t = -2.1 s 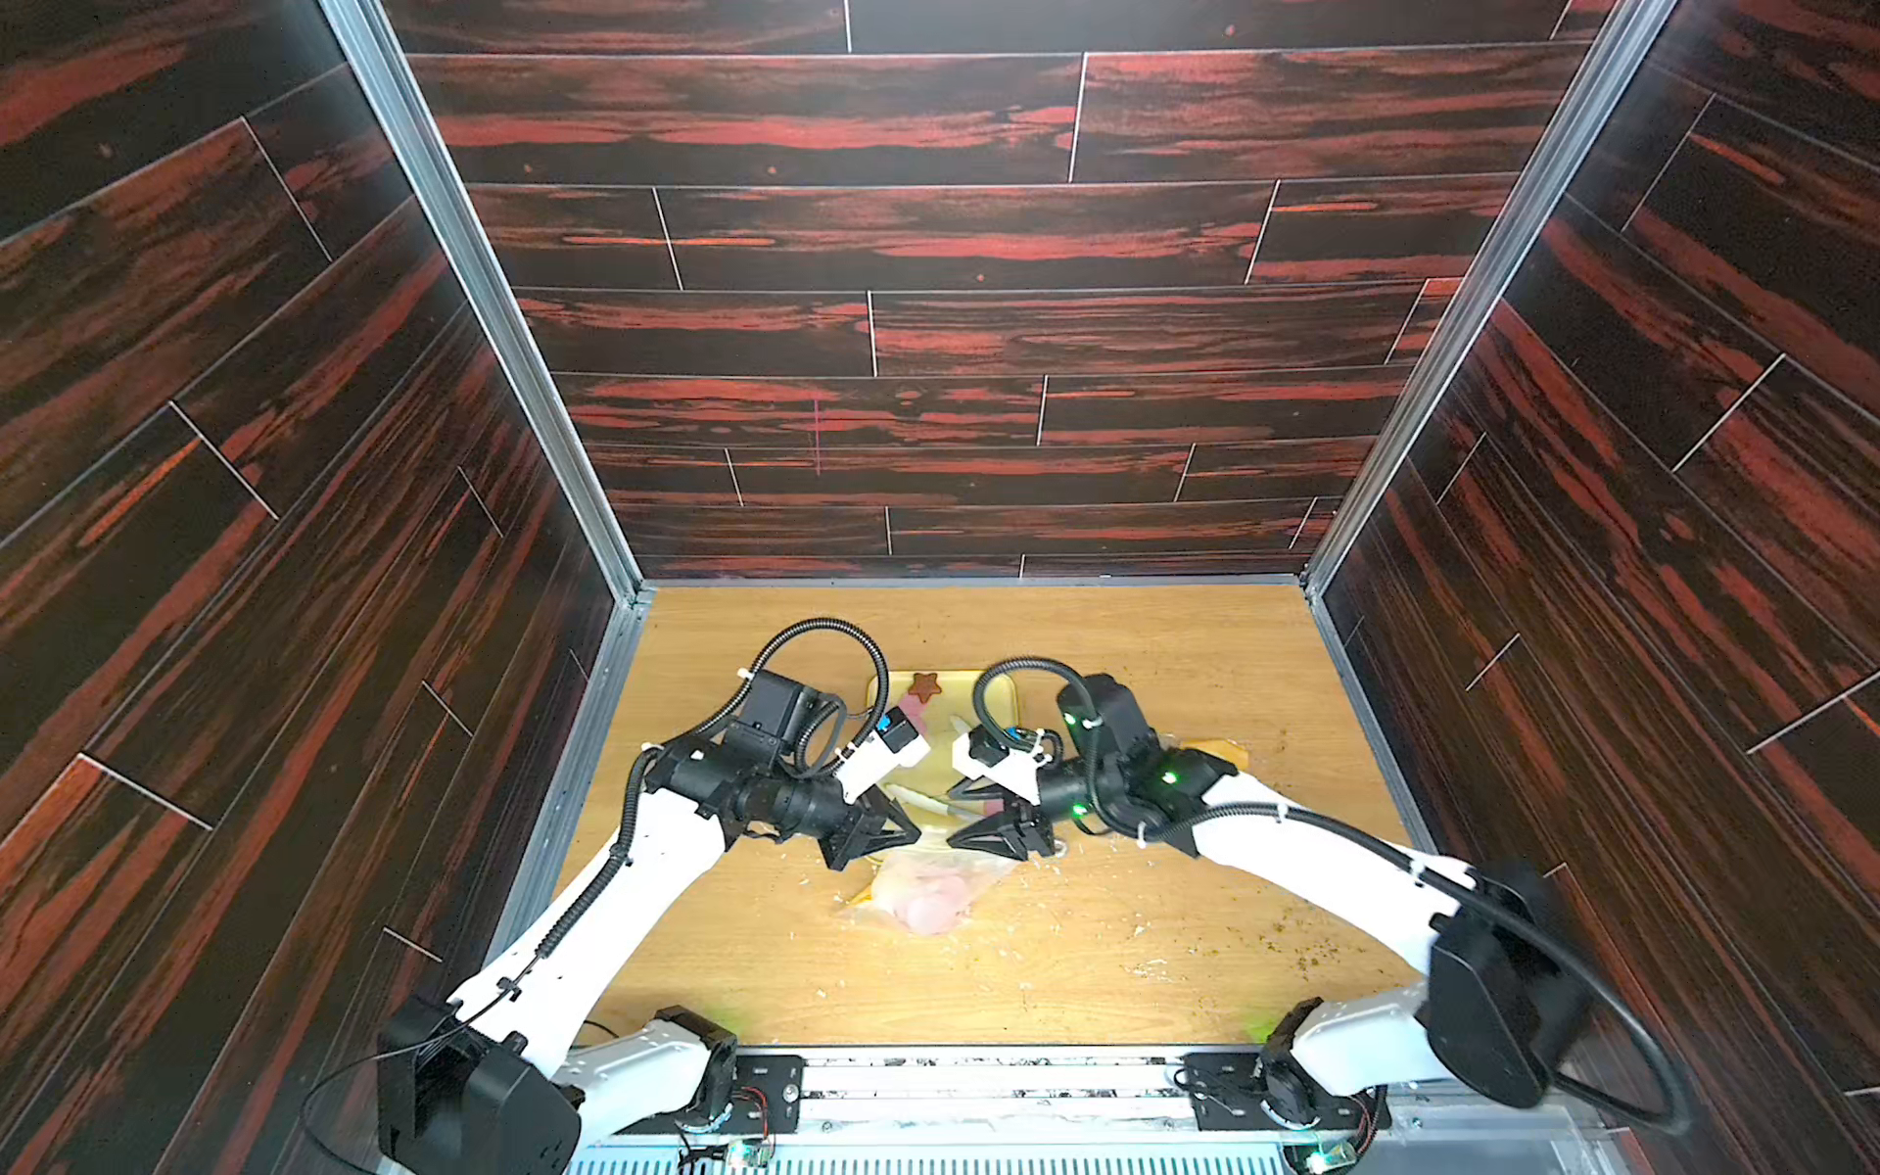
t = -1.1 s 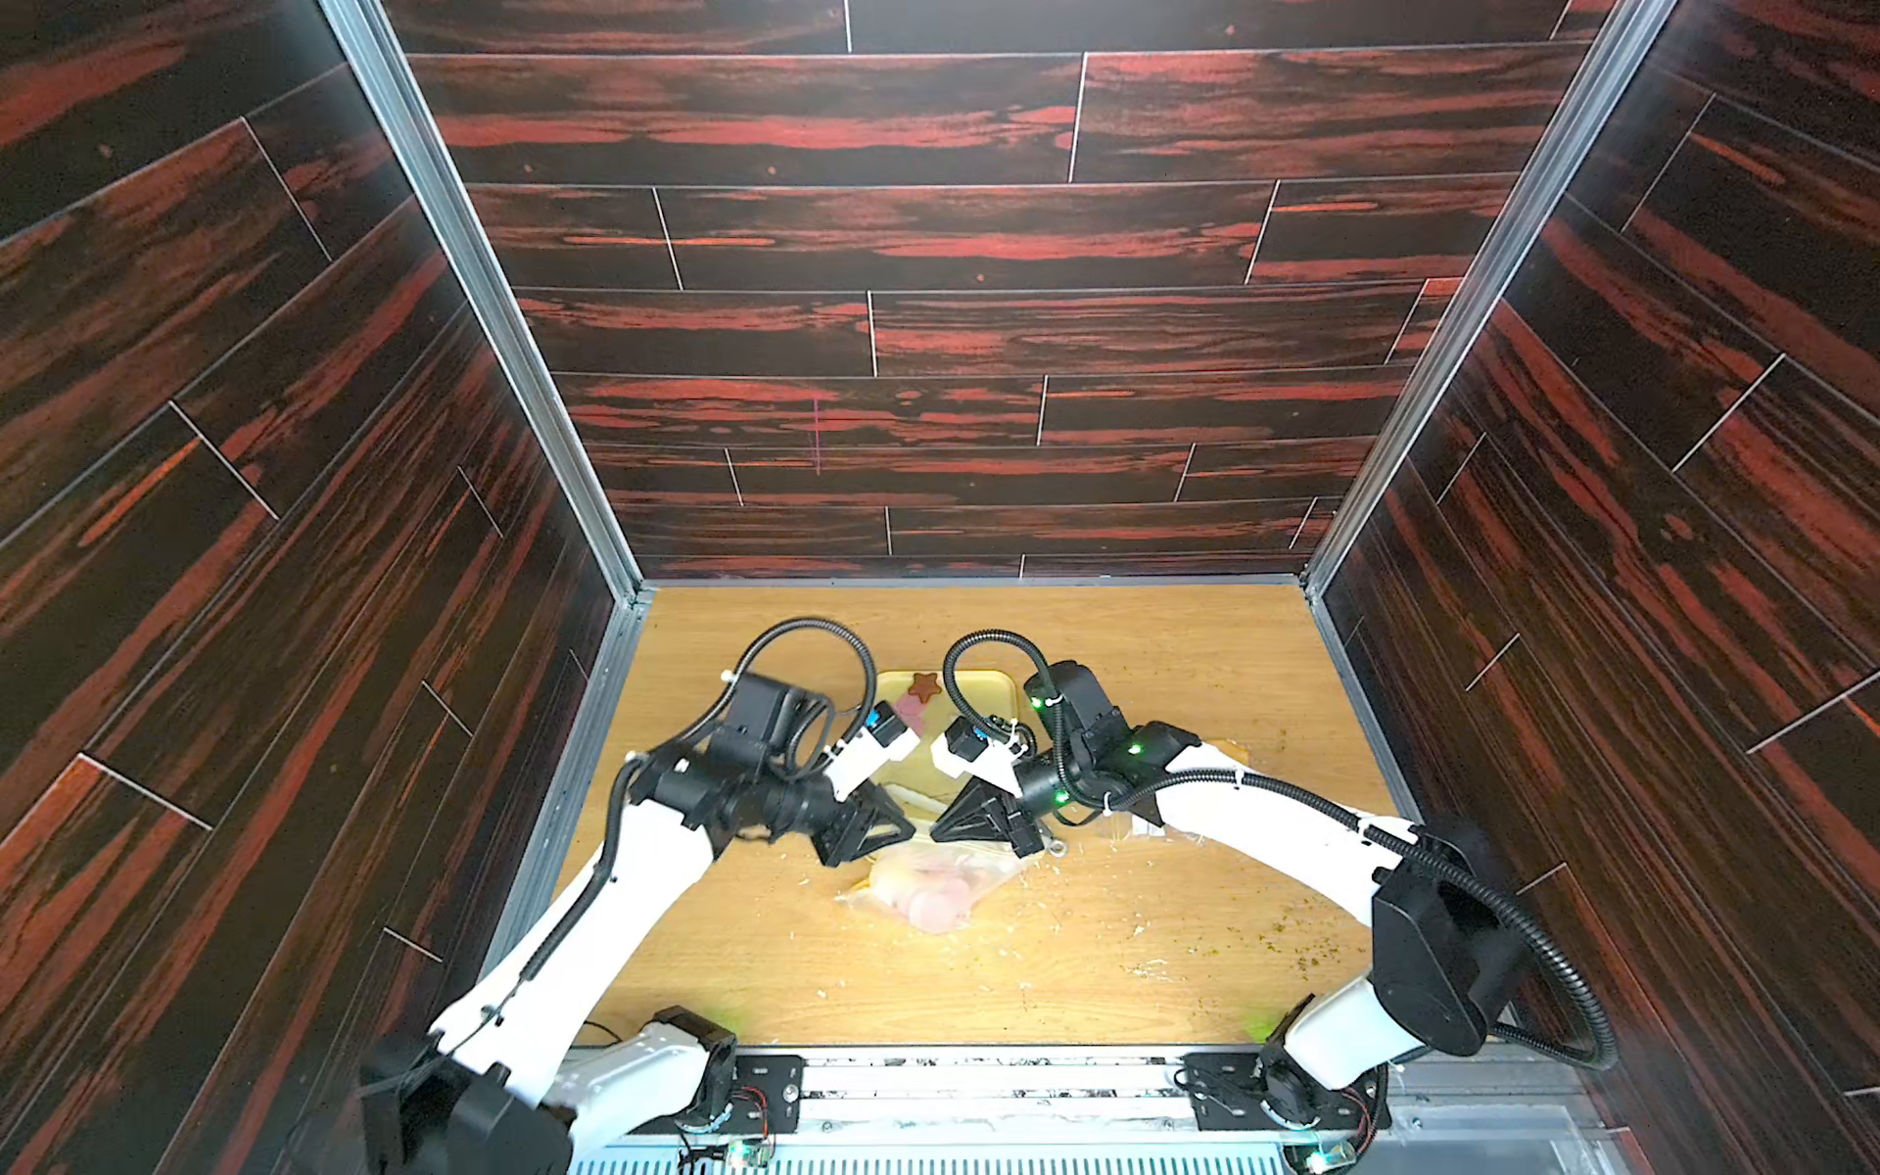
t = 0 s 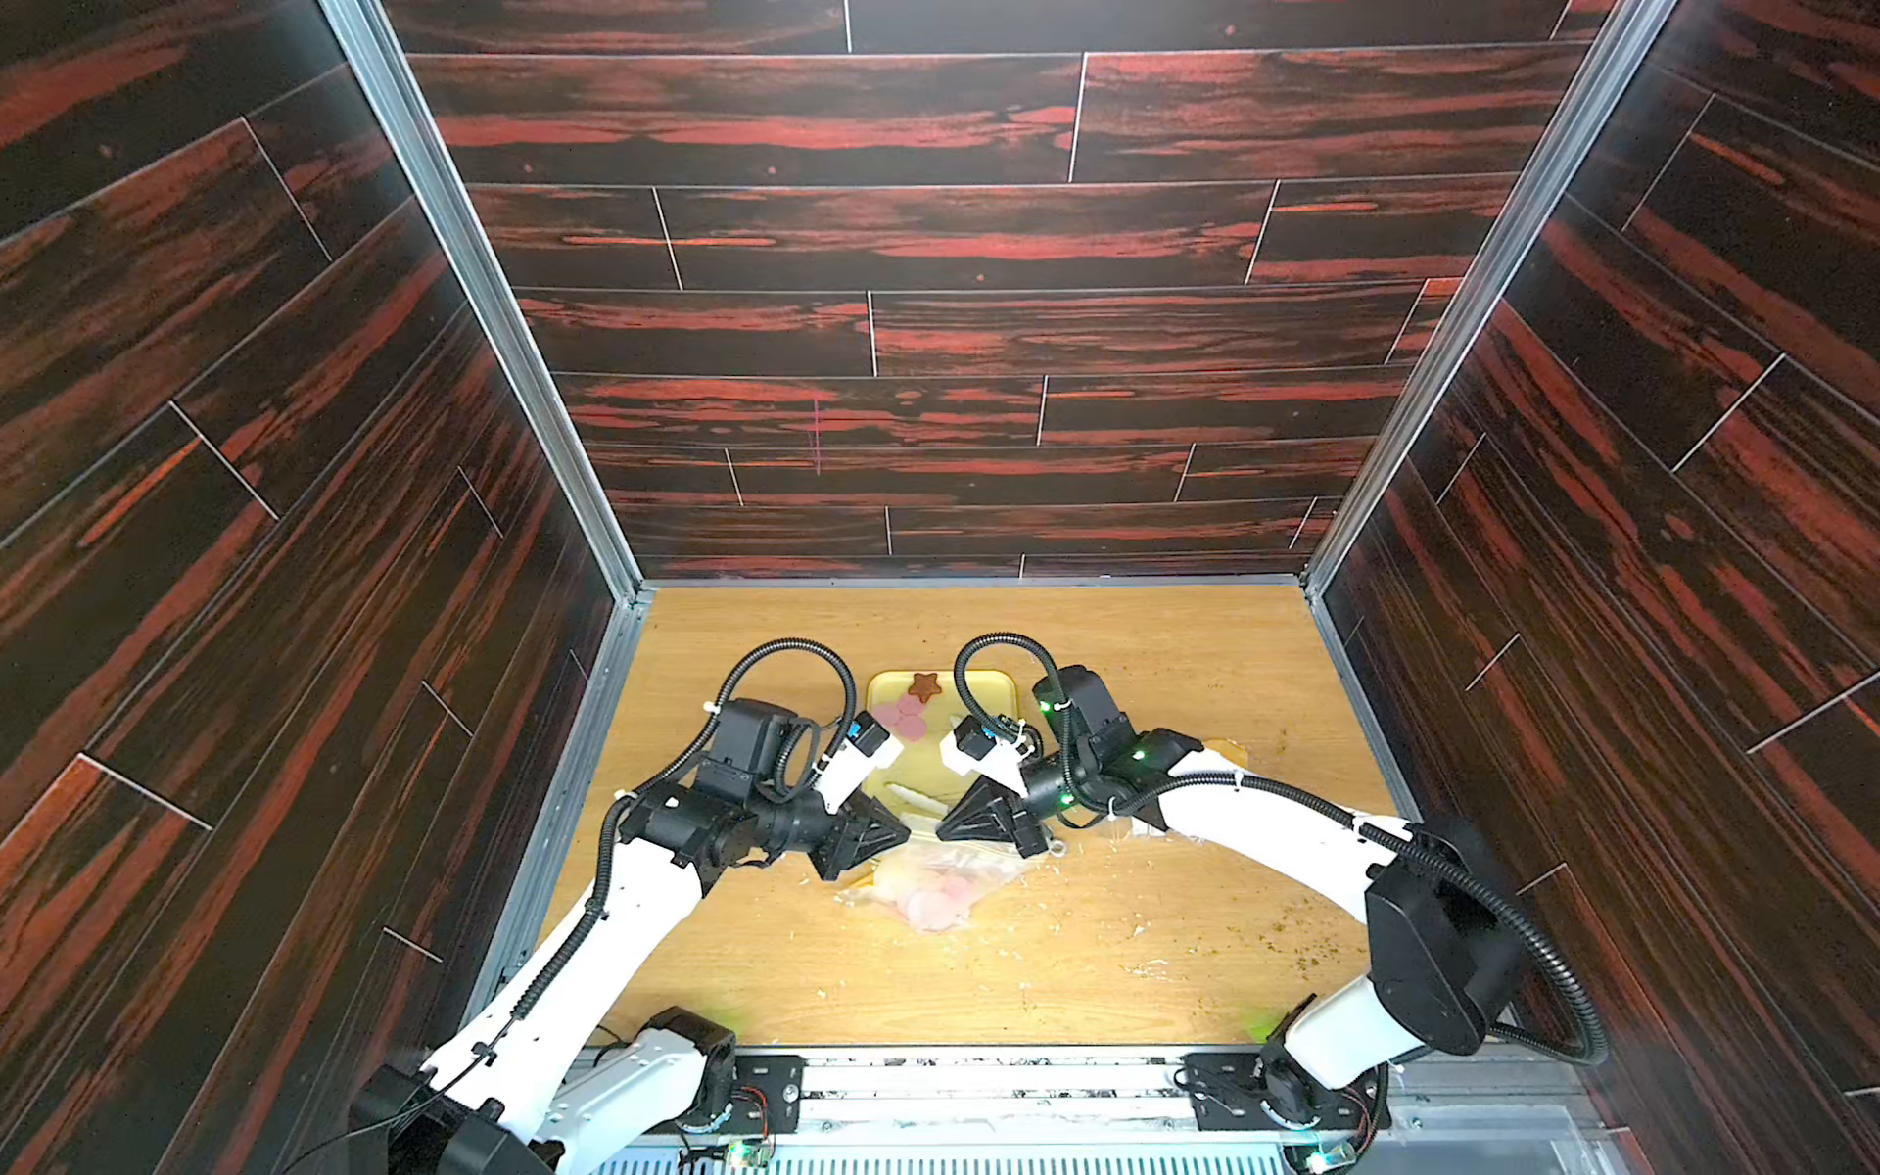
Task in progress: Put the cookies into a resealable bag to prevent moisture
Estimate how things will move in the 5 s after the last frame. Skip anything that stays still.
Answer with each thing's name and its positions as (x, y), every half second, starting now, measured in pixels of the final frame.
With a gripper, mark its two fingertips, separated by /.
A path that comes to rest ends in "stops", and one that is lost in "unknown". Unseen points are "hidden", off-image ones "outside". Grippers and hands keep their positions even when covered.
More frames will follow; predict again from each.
clear resealable bag prefilled with cookies: (931, 881) (933, 883) (934, 884) (936, 882) (936, 881) (934, 881) (932, 881) (931, 880) (929, 877) (925, 874) (873, 825)
robot's left gripper: (901, 827)/(907, 834) (908, 830)/(908, 830) (910, 831)/(910, 831) (910, 831)/(910, 831) (909, 834)/(909, 834) (902, 832)/(902, 832) (901, 831)/(901, 831) (896, 830)/(896, 830) (895, 829)/(895, 829) (890, 826)/(890, 826) (840, 781)/(840, 781)
robot's right gripper: (933, 827)/(933, 827) (933, 827)/(933, 826) (924, 829)/(921, 810) (907, 836)/(905, 824) (909, 837)/(908, 829) (929, 834)/(929, 830) (950, 830)/(950, 829) (980, 830)/(980, 827) (996, 836)/(996, 836) (1009, 842)/(1010, 836) (1001, 817)/(1010, 791)

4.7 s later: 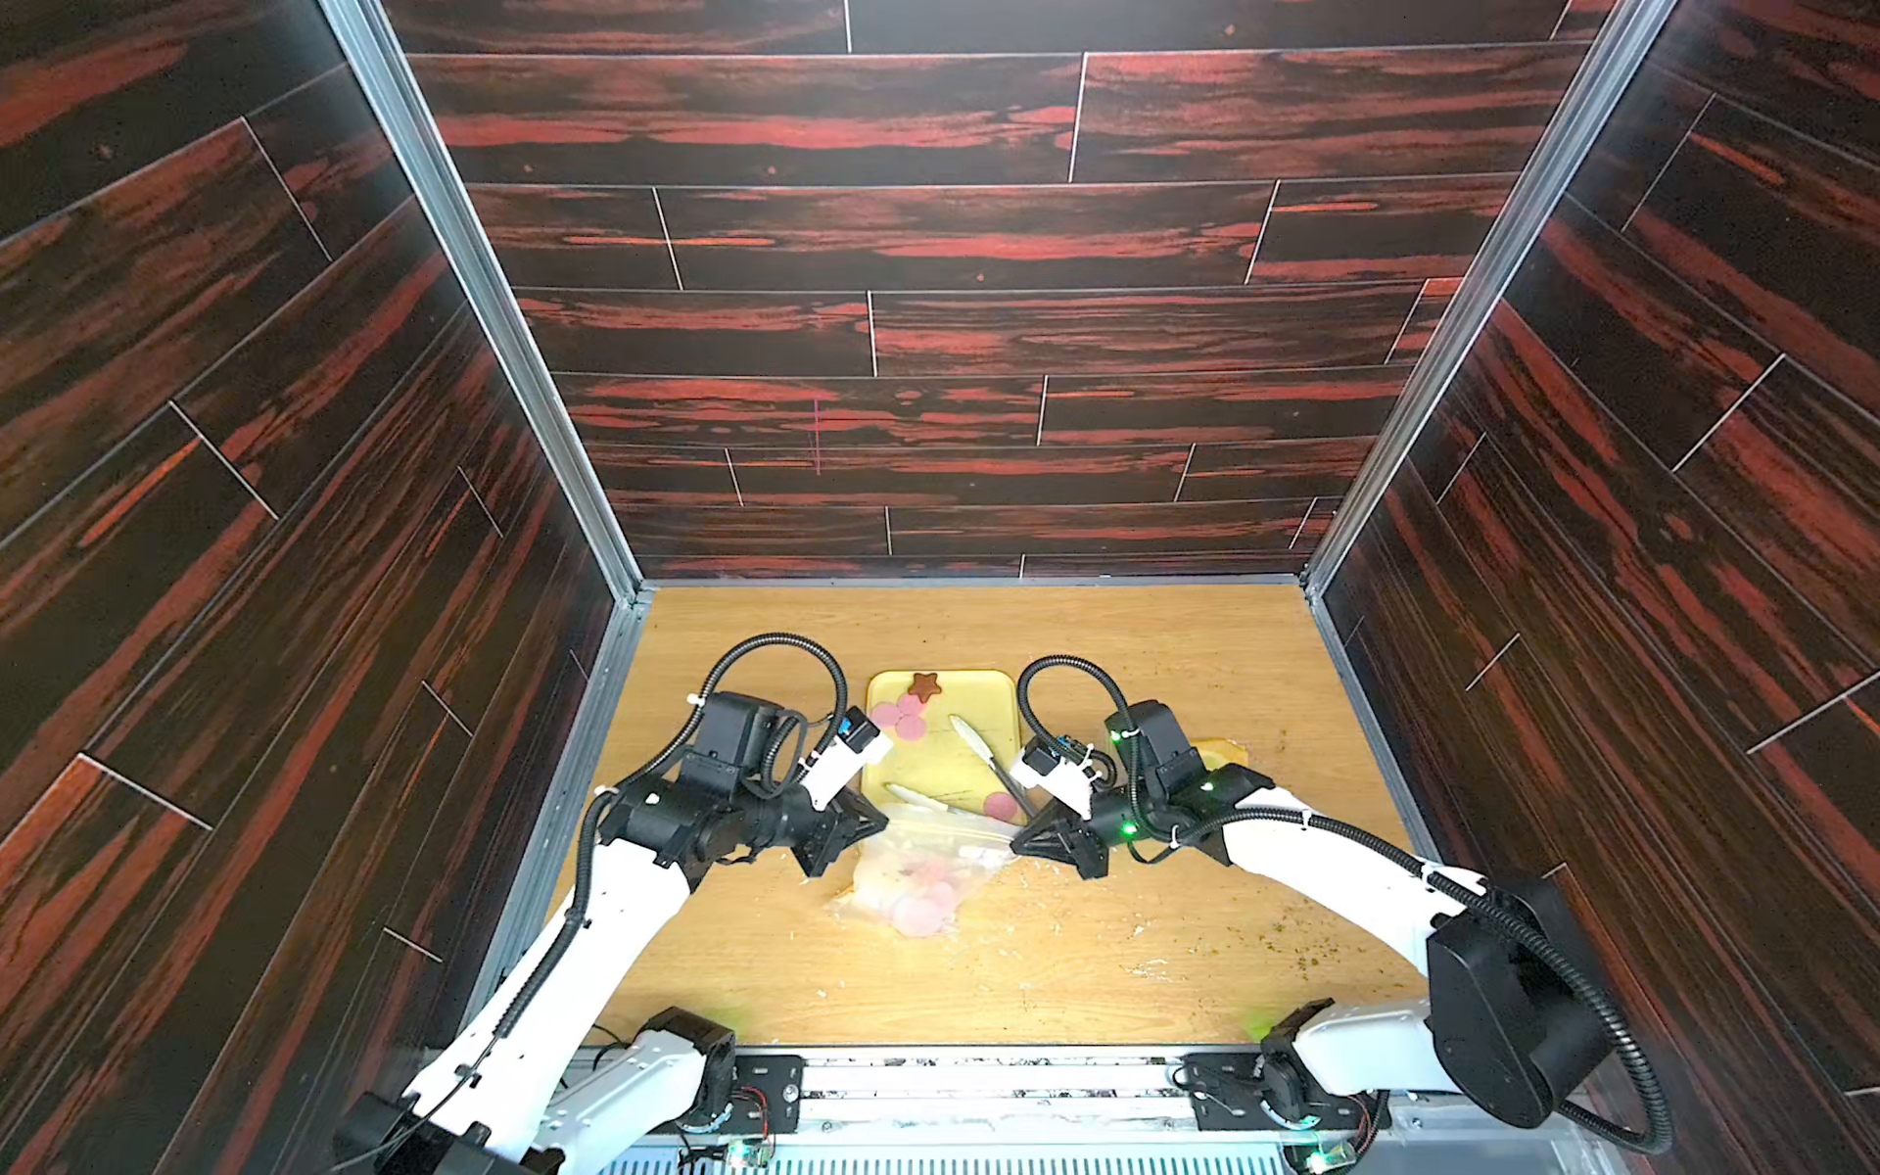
clear resealable bag prefilled with cookies: (922, 872) (840, 793) (764, 752) stops
clear resealable bag: (1172, 793) (1172, 793) (1172, 793) (1172, 793) (1175, 793) (1162, 761) (1106, 734) (1084, 728) stops
robot's left gripper: (883, 822)/(883, 822) (787, 732)/(787, 732) (704, 695)/(720, 694) (646, 691)/(724, 675) (777, 745)/(841, 732) (818, 746)/(877, 736) (976, 708)/(1016, 701) (1064, 709)/(1075, 708) (1067, 730)/(1067, 730) (1039, 729)/(1039, 729) (1041, 715)/(1042, 715)
robot's right gripper: (1008, 839)/(1009, 837) (998, 794)/(1014, 760) (1071, 741)/(1120, 723) (1092, 766)/(1147, 764) (1103, 777)/(1128, 778) (1123, 765)/(1123, 765) (1094, 715)/(1094, 715) (1081, 723)/(1081, 723) (1080, 723)/(1080, 723) (1108, 719)/(1108, 719) (1101, 726)/(1101, 726)

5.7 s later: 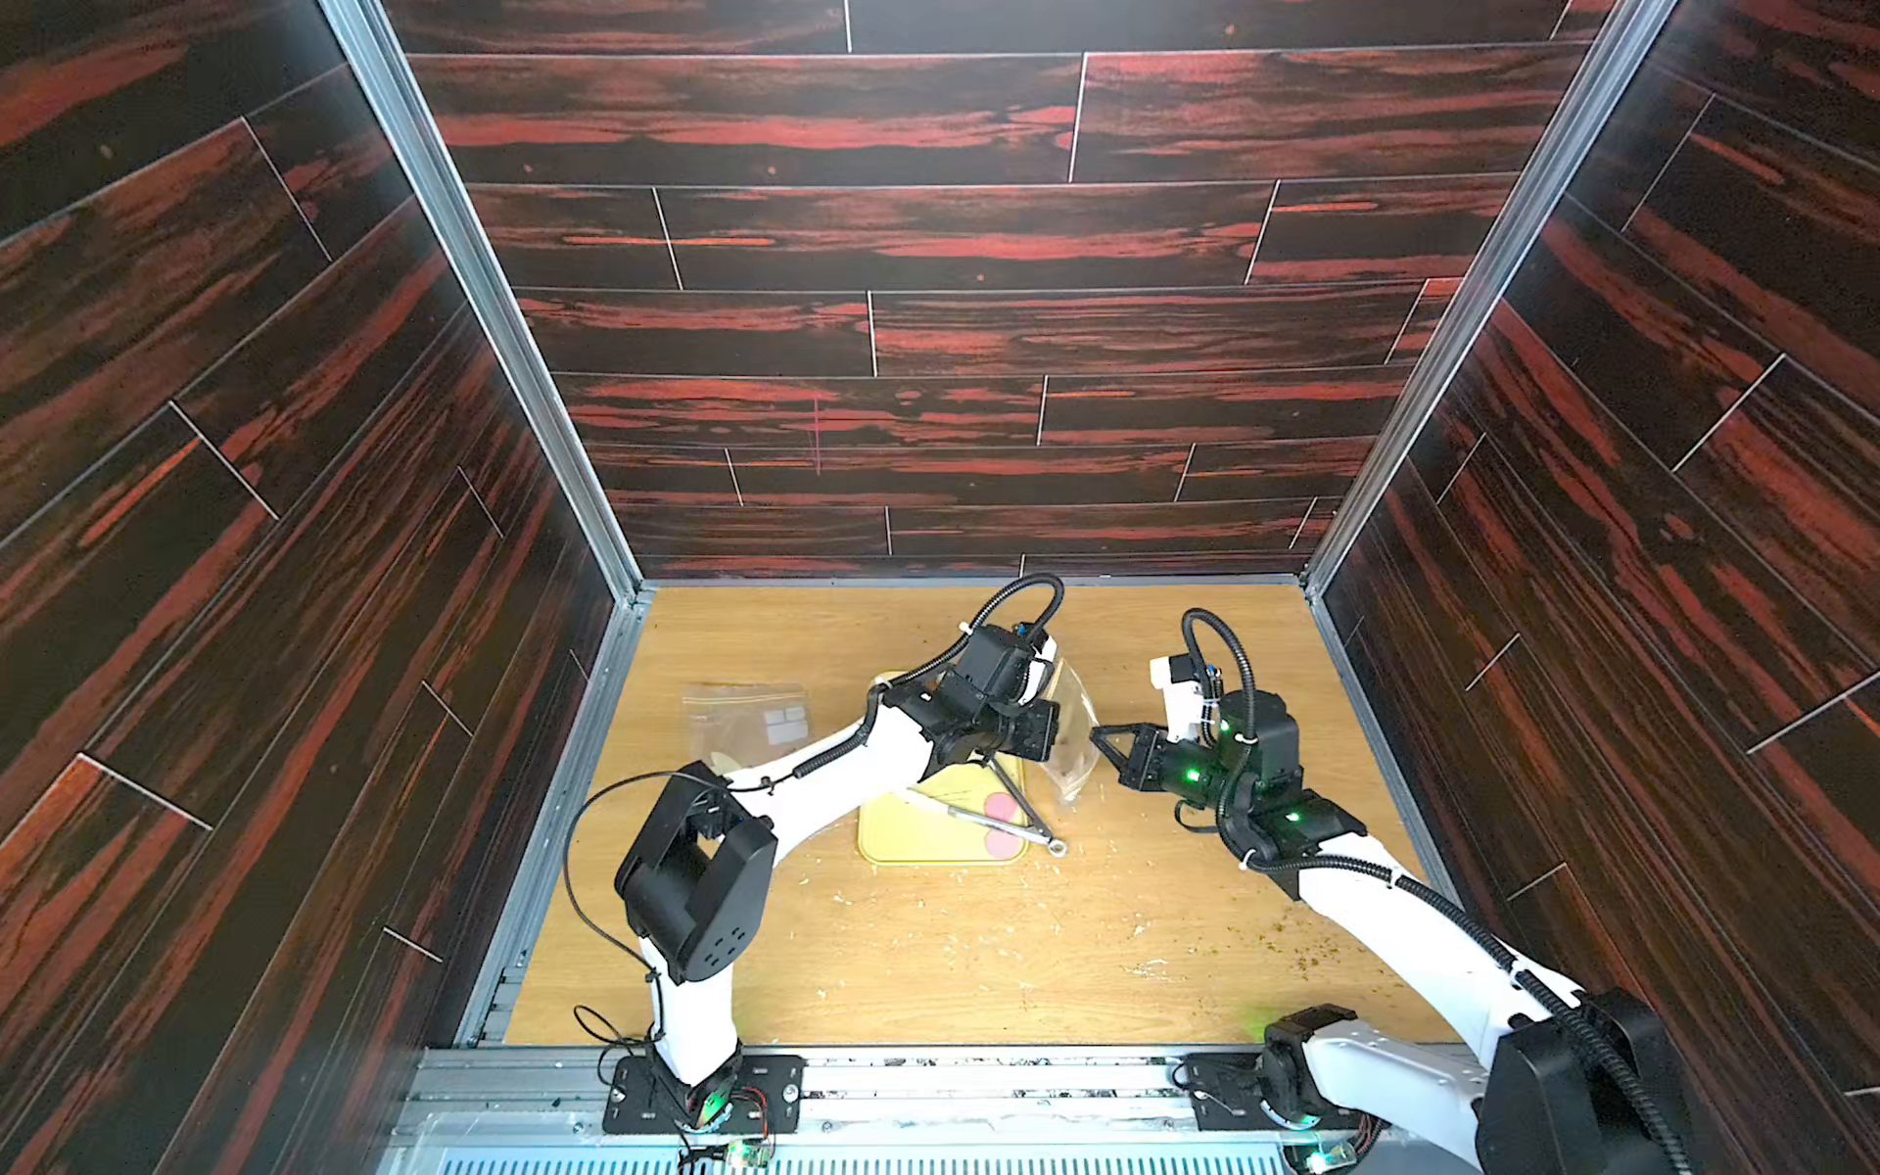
clear resealable bag: (1069, 728) (1054, 731) (955, 737) (889, 809) (835, 858) (840, 847) (848, 838) stops
metal tongs with white tips: (981, 796) (981, 796) (981, 796) (981, 796) (981, 796) (981, 796) (981, 796) (974, 795) (975, 788) (1007, 788) (1043, 810)
robot's left gripper: (1053, 726)/(1056, 726) (1020, 723)/(1020, 723) (929, 721)/(929, 721) (814, 831)/(814, 831) (823, 838)/(823, 838) (840, 826)/(841, 826) stops
robot's right gripper: (1099, 726)/(1099, 726) (1103, 735)/(1104, 735) (999, 731)/(999, 731) (904, 795)/(904, 795) (902, 800)/(917, 789) (977, 803)/(1019, 766) (995, 826)/(1034, 786) (985, 818)/(1013, 788) (992, 812)/(1011, 792) (1025, 800)/(1045, 780) (1064, 834)/(1080, 812)

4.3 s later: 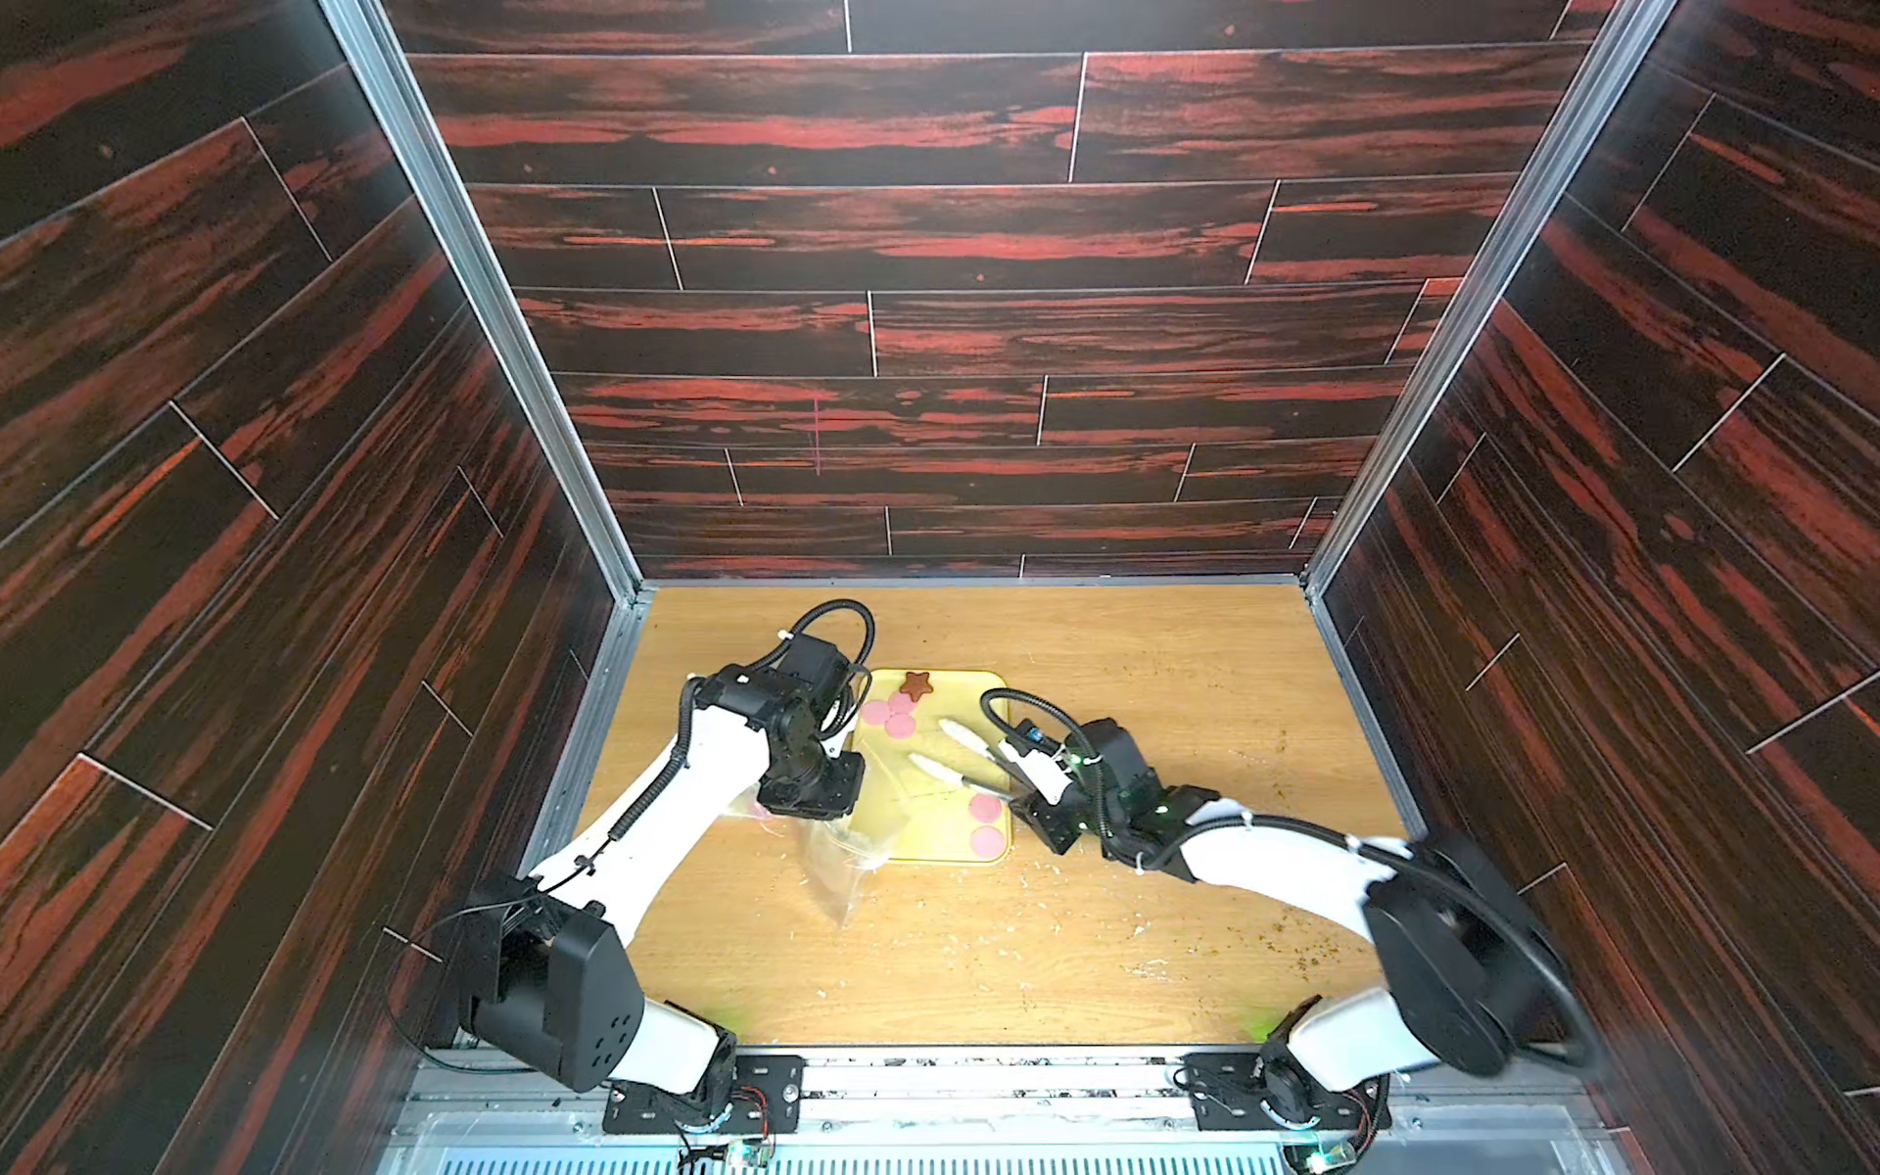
metal tongs with white tips: (990, 778) (1032, 803) (1046, 813) (1037, 808) (1037, 807) (1025, 791) (989, 780) (975, 804) (1012, 825) (1049, 846) (1044, 840)
round pink cookie: (984, 805) (984, 805) (983, 804) (978, 799) (980, 798) (969, 776) (923, 760) (880, 796) (856, 833) (831, 869) (831, 869)
robot's right gripper: (1008, 795)/(1027, 775) (1051, 808)/(1070, 787) (1061, 832)/(1077, 811) (1053, 824)/(1066, 805) (1056, 824)/(1070, 805) (1057, 813)/(1070, 795) (1033, 795)/(1045, 777) (1011, 826)/(1020, 803) (1036, 818)/(1051, 792) (1073, 866)/(1089, 842) (1073, 858)/(1086, 838)

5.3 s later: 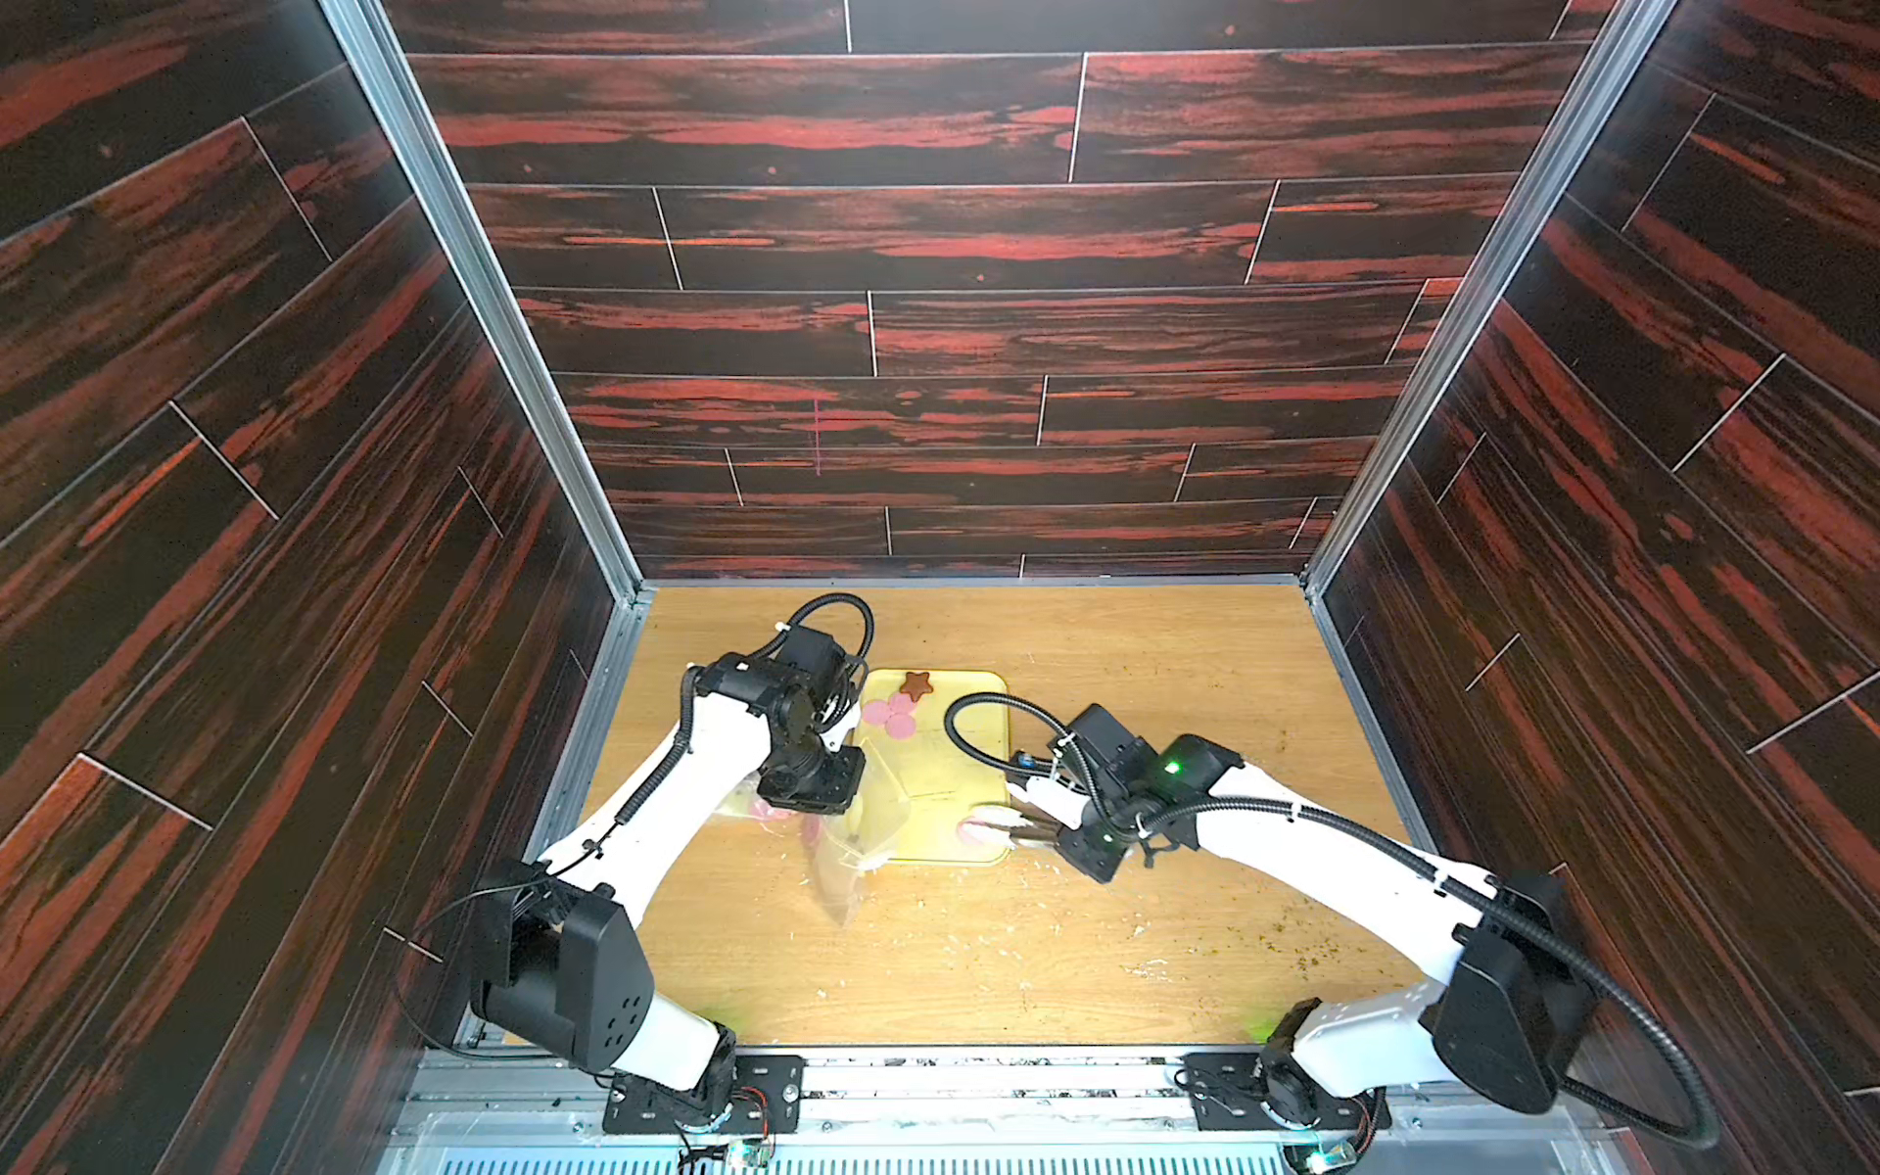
metal tongs with white tips: (1037, 831) (1019, 825) (1025, 835) (1021, 832) (991, 794) (946, 799) (977, 757) (978, 731) (965, 729) stops
round pink cookie: (975, 831) (969, 828) (970, 828) (966, 820) (918, 780) (873, 787) (839, 838) (826, 858) (826, 858) (826, 855) (826, 836)
robot's right gripper: (1059, 844)/(1072, 824) (1046, 840)/(1062, 813) (1053, 852)/(1067, 828) (1054, 847)/(1066, 828) (1058, 803)/(1071, 783) (1003, 826)/(1013, 801) (1046, 774)/(1064, 749) (1008, 749)/(1023, 730) (986, 743)/(1000, 724) (974, 744)/(985, 729) (998, 741)/(1010, 725)

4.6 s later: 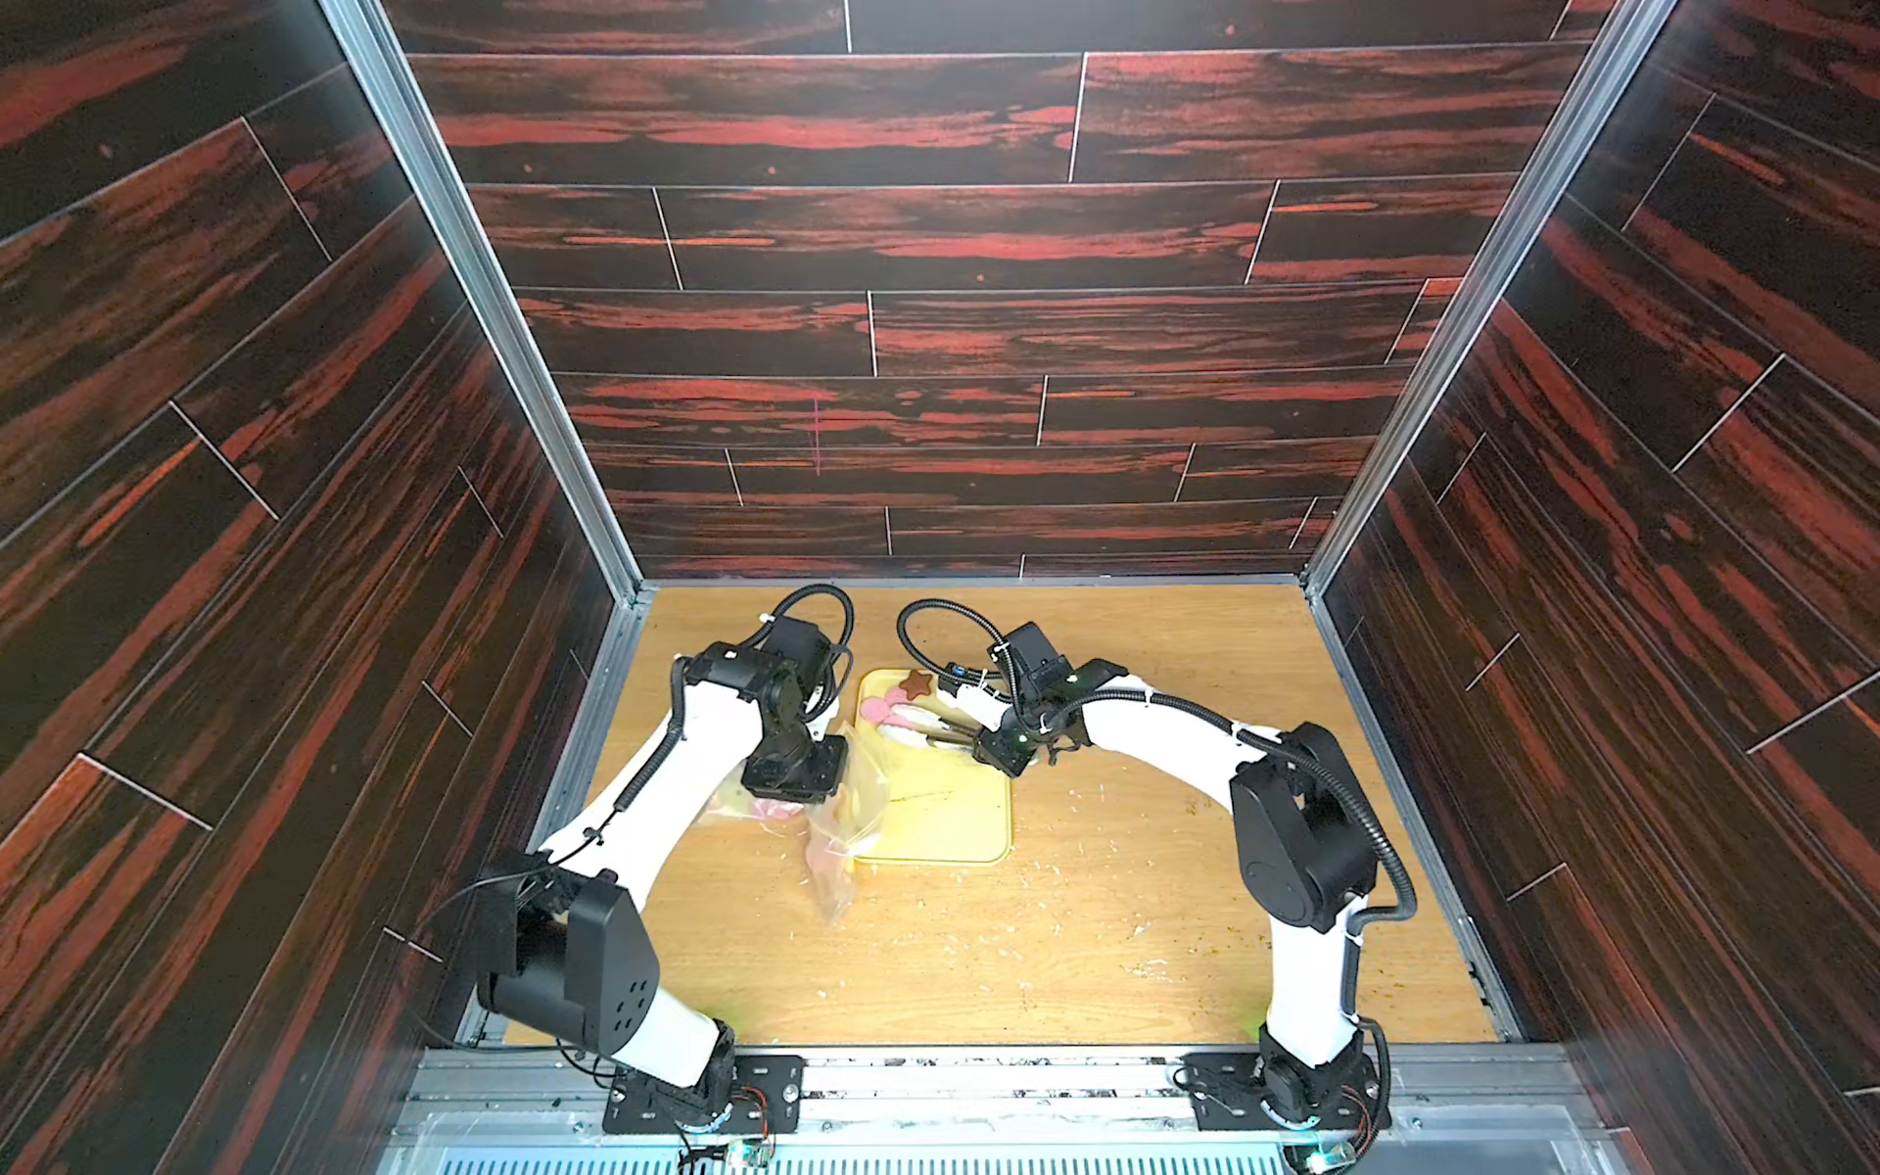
metal tongs with white tips: (958, 726) (960, 717) (953, 728) (939, 751) (936, 754) (972, 708) (953, 706) (933, 700) (925, 705) (937, 723) (946, 720)
round pink cookie: (828, 884) (845, 859) stops
round pink cookie: (896, 720) (894, 701) (885, 710) (872, 738) (831, 792) (819, 808) stops
robot's left gripper: (820, 799)/(820, 799) (832, 774)/(832, 774) (840, 765)/(840, 765) (839, 767)/(840, 767) (851, 762)/(851, 762) (847, 765)/(847, 765) (841, 764)/(841, 764) stops
robot's right gripper: (974, 744)/(985, 729) (1005, 740)/(1017, 723) (997, 746)/(1007, 728) (988, 773)/(997, 754) (985, 777)/(995, 753) (1019, 728)/(1034, 707) (979, 716)/(991, 697) (953, 711)/(964, 691) (948, 721)/(958, 700) (964, 740)/(973, 719) (971, 735)/(980, 717)

